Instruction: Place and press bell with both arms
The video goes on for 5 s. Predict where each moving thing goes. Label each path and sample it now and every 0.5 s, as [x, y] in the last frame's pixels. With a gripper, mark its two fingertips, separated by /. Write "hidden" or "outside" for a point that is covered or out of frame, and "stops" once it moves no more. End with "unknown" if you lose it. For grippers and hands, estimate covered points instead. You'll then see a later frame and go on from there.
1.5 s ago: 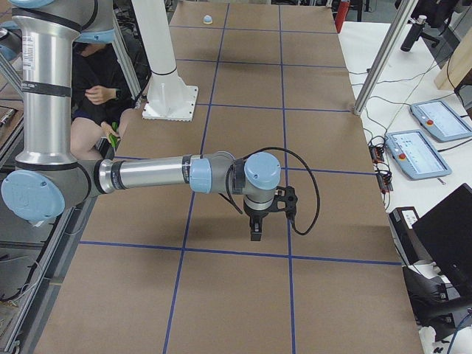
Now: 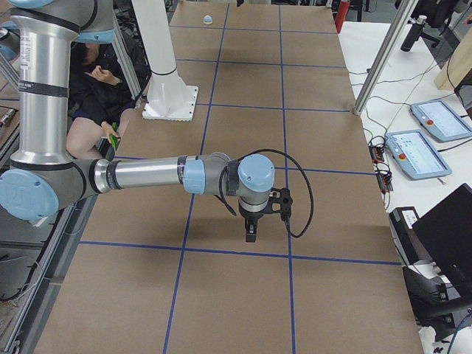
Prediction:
robot's left gripper: outside/[237, 10] [215, 14]/[226, 23] [205, 17]/[217, 23] [198, 24]/[211, 28] [195, 25]/[207, 28] [195, 23]/[207, 25] [197, 22]/[209, 24] stops

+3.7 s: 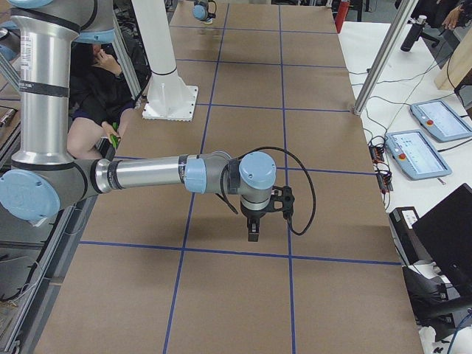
small blue and white bell: [208, 20] [208, 20] [208, 20] [208, 20] [208, 20] [208, 20] [208, 20] [207, 16] [207, 12] [206, 7] [218, 14]
robot's left gripper: [199, 19]/[211, 22] [200, 20]/[211, 22] [200, 21]/[211, 23] [199, 22]/[211, 24] [200, 22]/[211, 24] [200, 22]/[211, 24] [201, 23]/[210, 25] [202, 18]/[210, 20] [201, 9]/[209, 12] [200, 9]/[208, 14] [206, 20]/[214, 25]

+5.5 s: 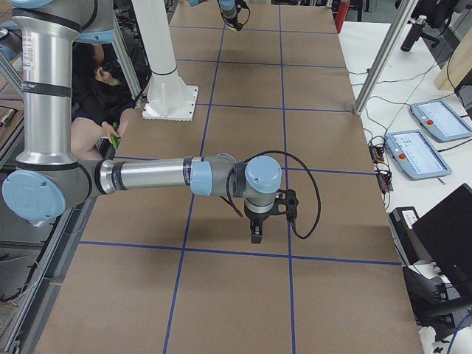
small blue and white bell: [235, 25] [255, 30] [268, 41] [281, 54] [286, 71] [290, 87] [287, 96] [285, 102] [283, 105] stops
robot's left gripper: [227, 28]/[234, 34] [251, 32]/[256, 39] [269, 41]/[272, 49] [281, 55]/[281, 62] [287, 72]/[286, 78] [291, 90]/[289, 96] [288, 100]/[285, 106] [288, 105]/[285, 111] [286, 108]/[283, 113] [285, 107]/[280, 114] [294, 101]/[289, 108]
robot's right gripper: [255, 211]/[255, 237] [256, 211]/[256, 237] [259, 207]/[261, 233] [264, 203]/[267, 228] [265, 201]/[267, 226] [265, 198]/[268, 223] [266, 196]/[270, 221] [266, 196]/[269, 220] [265, 196]/[269, 220] [266, 195]/[270, 219] [273, 187]/[278, 210]

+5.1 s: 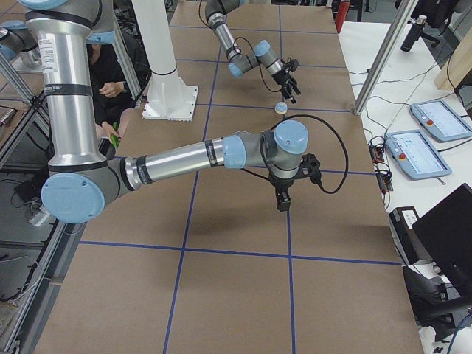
robot's left gripper: [298, 97]/[294, 104] [312, 79]/[309, 88] [314, 62]/[311, 71] [309, 41]/[305, 48] [305, 31]/[300, 37] [302, 29]/[297, 36] stops
robot's right gripper: [276, 182]/[281, 205] [288, 149]/[291, 170] [285, 113]/[285, 129] [287, 94]/[286, 105] [285, 97]/[285, 99] [284, 98]/[284, 98] [285, 102]/[285, 102] [286, 101]/[286, 101] [285, 102]/[285, 102] stops

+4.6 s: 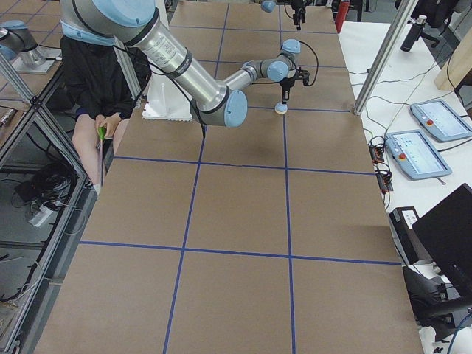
robot's left gripper: [300, 30]/[296, 36] [300, 30]/[296, 37] [300, 30]/[295, 36] [299, 26]/[294, 32] [299, 10]/[294, 17] outside/[289, 1] outside outside outside stops
robot's right gripper: [284, 104]/[284, 104] [283, 105]/[283, 105] [285, 100]/[285, 100] [287, 91]/[287, 94] [286, 110]/[288, 121] [281, 139]/[287, 153] [274, 177]/[283, 195] [261, 207]/[269, 230] [255, 220]/[260, 245] [256, 219]/[260, 244] [254, 212]/[256, 238]

